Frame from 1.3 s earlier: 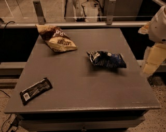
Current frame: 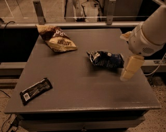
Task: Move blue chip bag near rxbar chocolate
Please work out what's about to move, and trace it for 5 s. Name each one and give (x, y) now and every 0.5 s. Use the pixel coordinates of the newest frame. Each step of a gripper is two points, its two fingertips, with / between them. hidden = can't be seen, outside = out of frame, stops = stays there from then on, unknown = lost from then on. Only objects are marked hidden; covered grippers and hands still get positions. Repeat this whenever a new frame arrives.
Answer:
blue chip bag: (107, 60) (107, 60) (107, 60) (104, 62) (105, 61) (101, 53) (91, 48) (67, 56) (47, 66) (41, 69) (39, 70)
robot gripper with tan fingers: (120, 37)/(123, 79) (113, 44)/(114, 79) (109, 52)/(108, 72) (108, 57)/(108, 63) (109, 54)/(109, 58) (106, 45)/(106, 49) (95, 38)/(95, 44) (71, 45)/(72, 51) (51, 52)/(53, 58) (44, 56)/(47, 61) (42, 57)/(45, 63)

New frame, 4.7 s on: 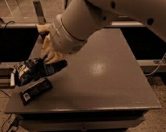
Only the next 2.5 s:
blue chip bag: (38, 71) (40, 70) (40, 70) (40, 69) (44, 72) (50, 78)
robot gripper with tan fingers: (42, 57)/(45, 62) (42, 57)/(45, 63) (43, 57)/(45, 62) (43, 57)/(45, 62) (40, 50)/(49, 67) (37, 41)/(54, 76)

